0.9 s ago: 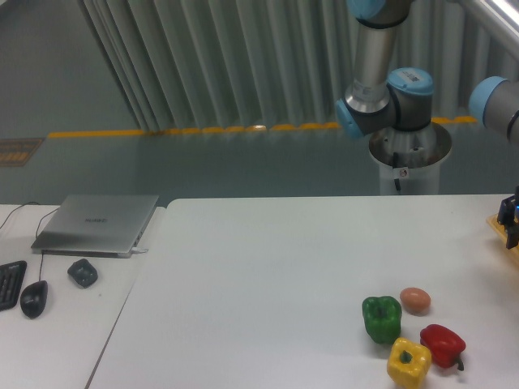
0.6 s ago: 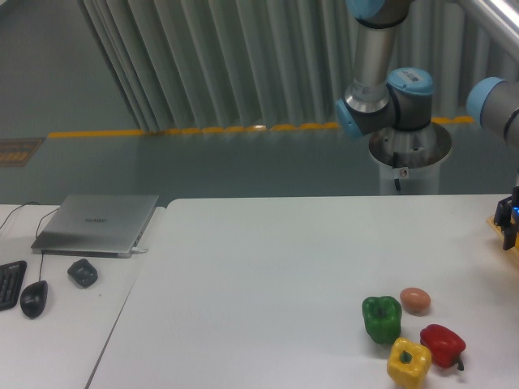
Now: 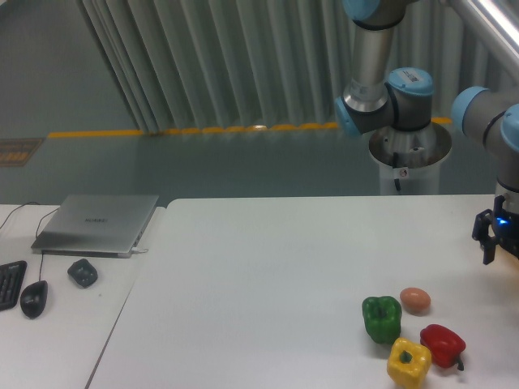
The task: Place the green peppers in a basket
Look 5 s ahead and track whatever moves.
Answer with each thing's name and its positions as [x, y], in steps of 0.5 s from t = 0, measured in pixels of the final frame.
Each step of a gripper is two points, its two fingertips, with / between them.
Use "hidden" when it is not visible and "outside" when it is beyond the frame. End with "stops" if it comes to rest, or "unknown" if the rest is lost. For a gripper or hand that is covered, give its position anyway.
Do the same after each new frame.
gripper: outside/[493, 264] [517, 293]/[467, 268] outside/[466, 267] [473, 288]/[422, 275] [439, 288]/[390, 280] [405, 304]/[358, 300] [397, 312]/[351, 307] [397, 315]/[352, 310] [405, 312]/[358, 308] [403, 317]/[356, 313] [390, 320]/[362, 317]

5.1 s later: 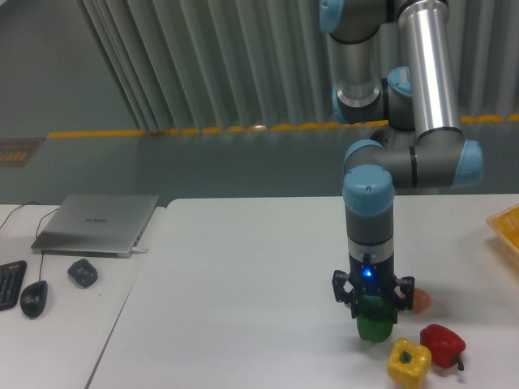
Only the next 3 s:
green bell pepper: [375, 317] [389, 296] [466, 269] [508, 253] hidden hidden hidden
gripper: [386, 320]/[366, 318] [395, 300]/[374, 294] [471, 274]/[451, 263] outside outside outside outside

